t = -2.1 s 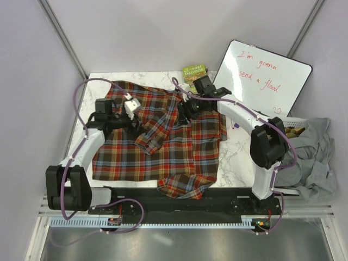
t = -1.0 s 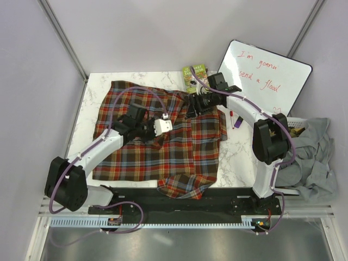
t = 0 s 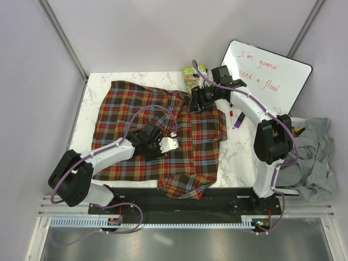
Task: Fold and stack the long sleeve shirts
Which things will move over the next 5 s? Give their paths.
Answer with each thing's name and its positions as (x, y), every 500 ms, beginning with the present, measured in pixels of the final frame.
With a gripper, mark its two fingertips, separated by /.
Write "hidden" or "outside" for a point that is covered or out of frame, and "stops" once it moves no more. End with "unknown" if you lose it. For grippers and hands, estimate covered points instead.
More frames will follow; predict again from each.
robot's left gripper: (152, 147)/(154, 157) (155, 142)/(155, 142) (154, 124)/(154, 124) (143, 135)/(143, 135) (147, 129)/(147, 129) (148, 128)/(148, 128) (147, 127)/(147, 127) (147, 125)/(147, 125) (157, 102)/(157, 101) (131, 84)/(138, 79) (120, 78)/(127, 85)
robot's right gripper: (188, 111)/(194, 108) (189, 115)/(194, 112) (192, 110)/(197, 106) (183, 136)/(187, 128) (170, 140)/(173, 124) (170, 139)/(171, 127) (169, 136)/(170, 125) (172, 132)/(172, 130) (172, 127)/(172, 127) (176, 98)/(176, 98) (180, 81)/(180, 81)

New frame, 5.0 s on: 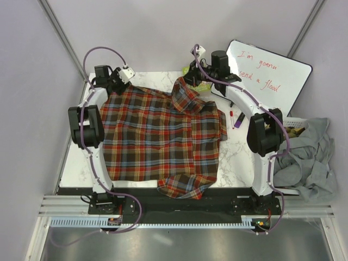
robot's left gripper: (120, 79)/(127, 87) (123, 76)/(126, 83) (126, 78)/(128, 85) (127, 86)/(127, 86) (128, 81)/(130, 92) (129, 75)/(131, 86) (131, 80)/(132, 90) (130, 87)/(130, 88) (127, 88)/(127, 88) (119, 84)/(119, 84) (113, 94)/(113, 94)
robot's right gripper: (180, 80)/(180, 80) (180, 67)/(180, 67) (181, 66)/(181, 66) (181, 66)/(181, 66) (184, 63)/(184, 63) (184, 67)/(184, 67) (184, 70)/(184, 70) (188, 71)/(188, 71) (199, 50)/(199, 50) (200, 52)/(200, 52) (204, 54)/(204, 54)

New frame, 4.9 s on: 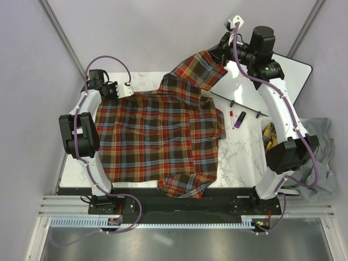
red plaid long sleeve shirt: (160, 135) (160, 139) (159, 143) (159, 145) (158, 147) (157, 147) (157, 147) (157, 147) (158, 147) (160, 148) (161, 147)
robot's left gripper: (114, 94)/(114, 94) (109, 104)/(109, 104) (108, 122)/(108, 122) (111, 129)/(112, 134) (112, 118)/(115, 123) (114, 123)/(118, 126) (118, 119)/(123, 122) (113, 118)/(119, 121) (111, 122)/(118, 125) (105, 119)/(110, 121) (100, 103)/(106, 103)
robot's right gripper: (204, 53)/(204, 53) (205, 70)/(205, 70) (206, 80)/(206, 80) (204, 91)/(204, 91) (196, 112)/(196, 112) (178, 132)/(178, 132) (169, 133)/(169, 133) (183, 124)/(188, 113) (191, 127)/(196, 122) (199, 134)/(204, 129) (199, 124)/(204, 118)

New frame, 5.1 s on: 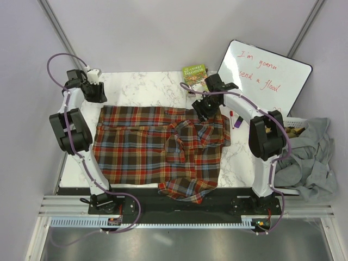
robot's left gripper: (101, 99)/(107, 100) (103, 106)/(109, 107) (106, 106)/(107, 106) (104, 105)/(104, 105) (109, 101)/(117, 104) (120, 117)/(132, 130) (122, 120)/(133, 133) (122, 122)/(134, 134) (123, 124)/(134, 137) (142, 135)/(151, 150) (156, 130)/(163, 142)
robot's right gripper: (200, 121)/(205, 116) (205, 124)/(210, 119) (206, 124)/(211, 119) (208, 124)/(213, 120) (204, 119)/(210, 112) (203, 151)/(199, 133) (187, 158)/(176, 148) (185, 158)/(175, 153) (170, 142)/(170, 142) (167, 132)/(167, 132) (163, 131)/(163, 131)

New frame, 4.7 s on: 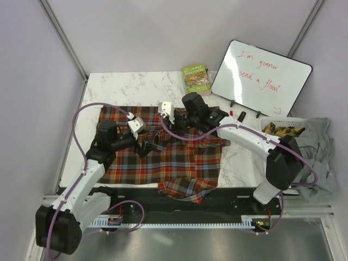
robot's left gripper: (147, 131)/(156, 146) (161, 135)/(162, 136) (156, 141)/(156, 141) (140, 164)/(140, 164) (159, 170)/(159, 170) (159, 124)/(159, 124) (142, 110)/(142, 110) (128, 115)/(128, 115) (119, 119)/(121, 119) (124, 111)/(128, 112) (126, 123)/(129, 124)
robot's right gripper: (165, 132)/(165, 132) (164, 128)/(164, 128) (179, 117)/(183, 107) (180, 123)/(183, 119) (176, 128)/(177, 127) (189, 114)/(196, 108) (194, 121)/(201, 113) (195, 126)/(200, 120) (199, 127)/(202, 123) (199, 122)/(203, 118) (202, 123)/(205, 119)

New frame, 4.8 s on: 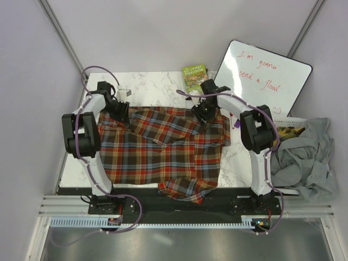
red plaid long sleeve shirt: (161, 147) (162, 144) (162, 144) (162, 144) (161, 143) (161, 142) (160, 141) (160, 141) (162, 138) (164, 133) (166, 129)
robot's left gripper: (126, 122)/(130, 123) (127, 119)/(131, 120) (113, 138)/(119, 146) (114, 160)/(118, 167) (116, 158)/(119, 166) (109, 161)/(113, 168) (106, 169)/(109, 176) (107, 176)/(108, 179) (103, 170)/(103, 170) (102, 142)/(102, 142) (108, 121)/(108, 121)
robot's right gripper: (201, 125)/(204, 120) (201, 121)/(205, 115) (213, 154)/(214, 142) (212, 187)/(209, 178) (206, 185)/(205, 183) (206, 166)/(206, 166) (210, 153)/(210, 153) (210, 152)/(210, 152) (212, 152)/(212, 152) (214, 133)/(214, 133) (213, 117)/(213, 117)

